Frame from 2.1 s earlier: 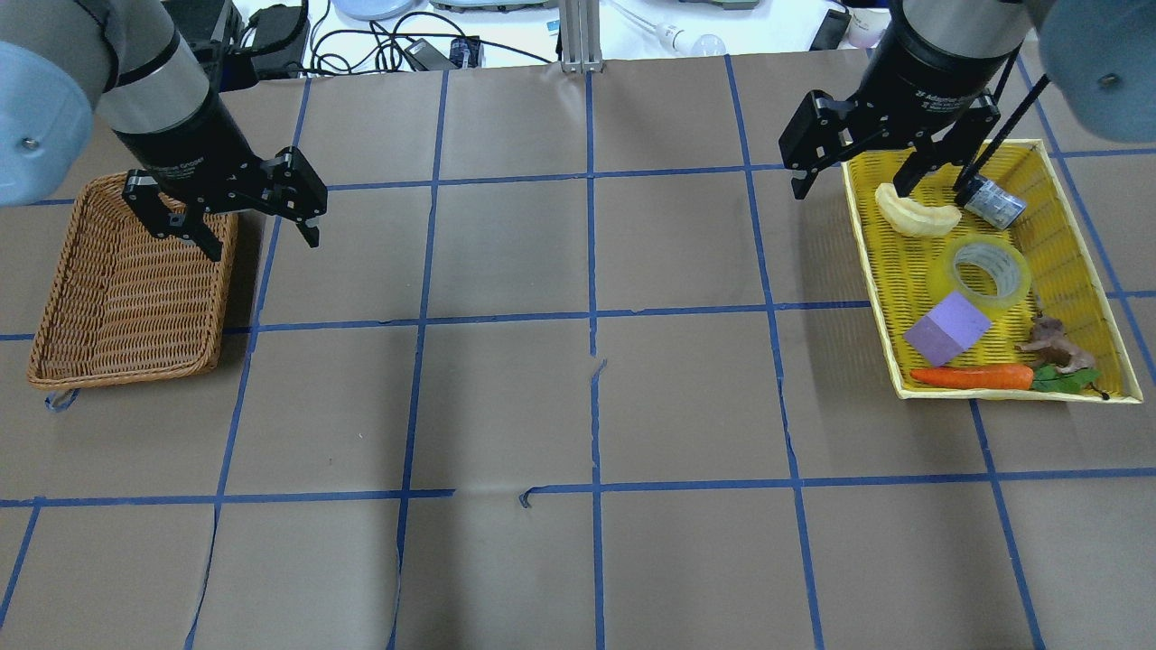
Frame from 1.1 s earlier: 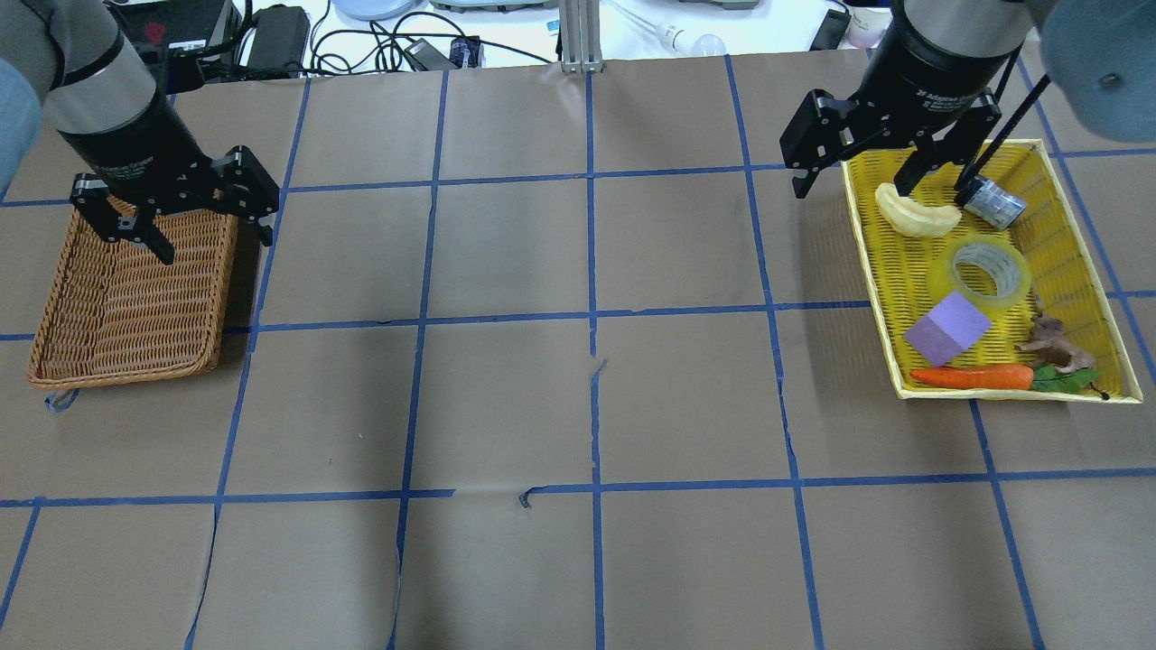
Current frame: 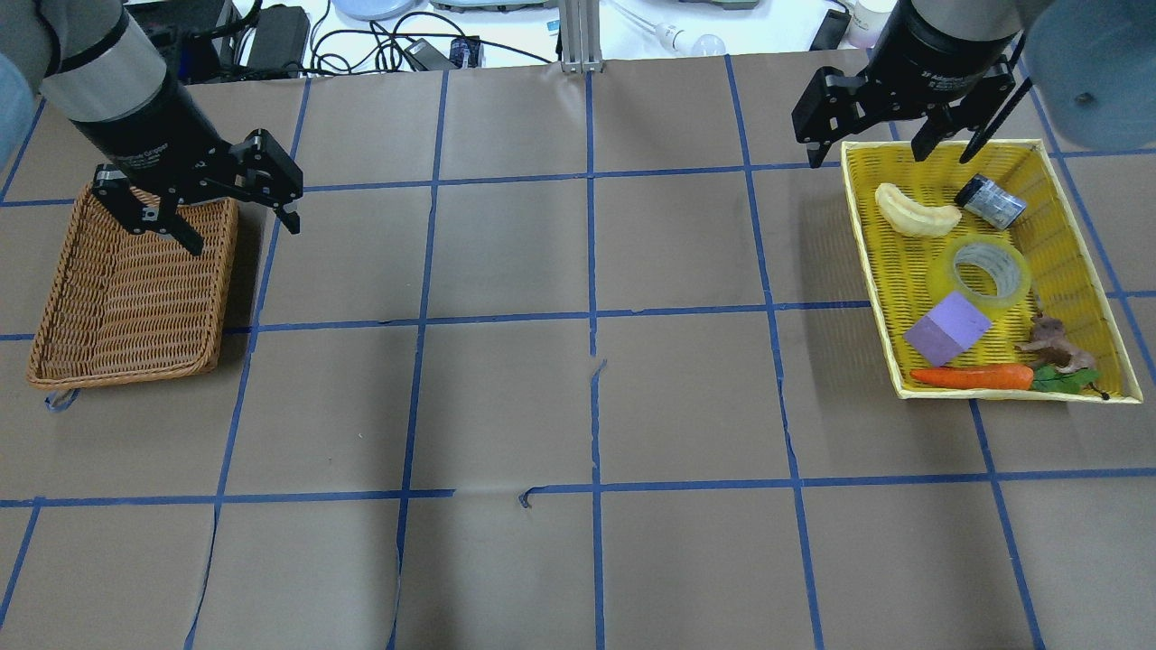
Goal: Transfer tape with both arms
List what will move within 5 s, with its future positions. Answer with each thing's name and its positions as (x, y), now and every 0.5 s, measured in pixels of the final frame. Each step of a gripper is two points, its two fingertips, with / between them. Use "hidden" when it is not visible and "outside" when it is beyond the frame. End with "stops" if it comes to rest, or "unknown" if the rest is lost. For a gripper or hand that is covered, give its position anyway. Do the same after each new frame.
robot's left gripper: (203, 246)/(293, 226) (207, 231)/(304, 221) (222, 237)/(321, 231) (236, 251)/(333, 245) (238, 260)/(335, 254) (237, 263)/(334, 258) (235, 265)/(332, 260) (233, 265)/(331, 260) (234, 270)/(331, 265) (236, 282)/(332, 278) (236, 285)/(332, 281)
robot's right gripper: (816, 159)/(911, 153) (816, 161)/(911, 155) (815, 160)/(910, 154) (816, 163)/(911, 156) (819, 161)/(914, 155) (882, 147)/(974, 136) (992, 191)/(1055, 163) (1008, 251)/(1050, 221) (1000, 263)/(1041, 240) (1006, 263)/(1024, 254) (1025, 241)/(1037, 235)

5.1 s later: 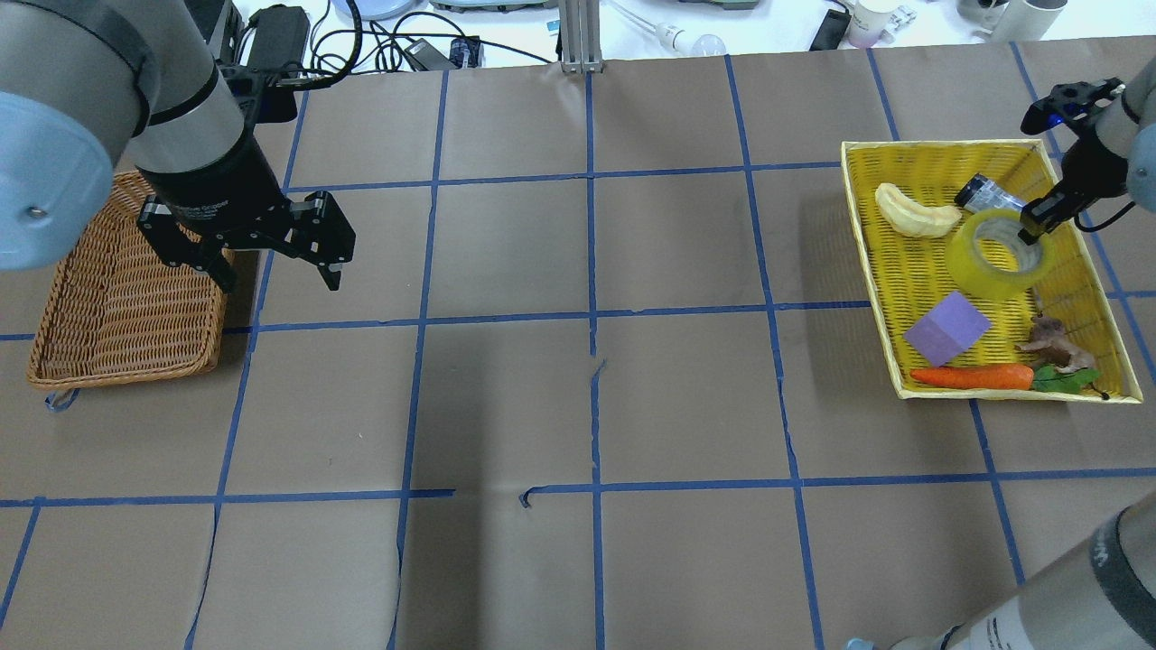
yellow tape roll: (999, 253) (931, 191) (744, 207) (667, 233) (630, 259) (601, 280) (601, 280) (601, 280) (602, 280) (606, 284) (611, 287)
robot's left gripper: (236, 285)/(332, 281) (238, 296)/(333, 292) (190, 276)/(283, 272) (170, 276)/(263, 272) (164, 273)/(257, 268) (180, 250)/(272, 244) (305, 213)/(388, 203) (443, 234)/(515, 221) (508, 258)/(573, 248) (531, 285)/(592, 277) (561, 296)/(591, 291)
robot's right gripper: (1028, 235)/(1040, 229) (969, 170)/(983, 166) (775, 187)/(789, 184) (642, 244)/(656, 242) (625, 268)/(642, 265) (609, 223)/(673, 212) (716, 166)/(797, 161) (791, 222)/(887, 218) stops

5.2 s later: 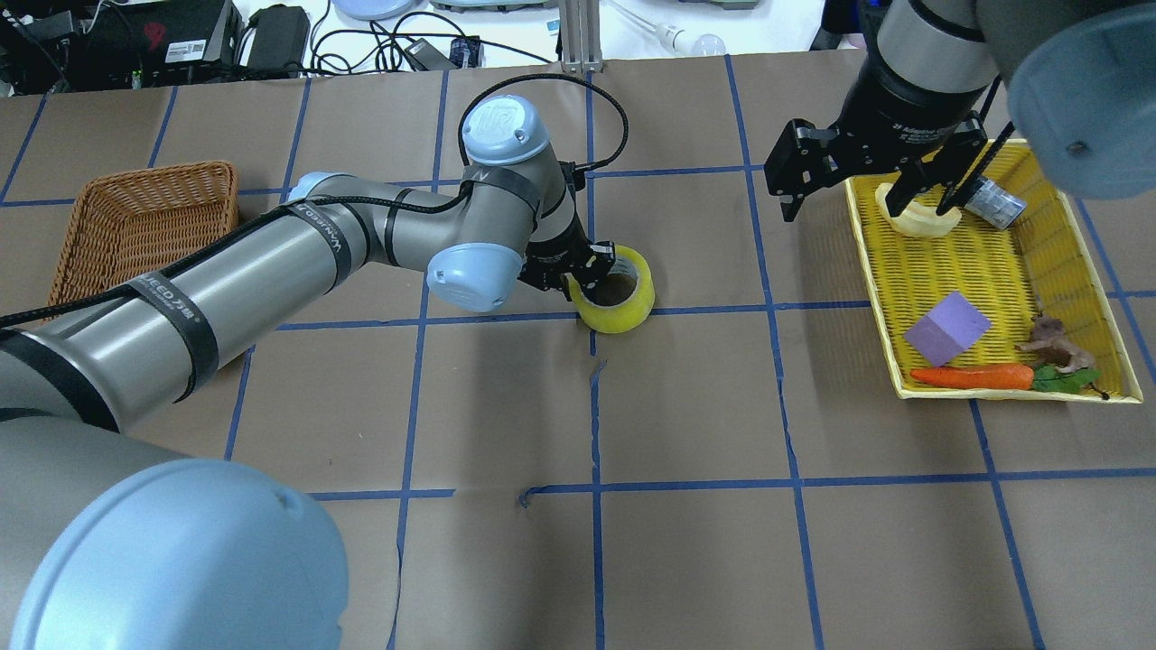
yellow tape roll: (612, 289) (454, 245) (296, 202) (147, 206) (102, 259) (114, 292) stops
robot's left gripper: (567, 294)/(585, 291) (518, 252)/(533, 250) (296, 172)/(313, 171) (83, 197)/(99, 198) (49, 268)/(64, 268) (60, 280)/(79, 279) (12, 257)/(82, 251) (1, 199)/(91, 191) (171, 173)/(265, 169) (241, 191)/(334, 190) (267, 199)/(359, 201)

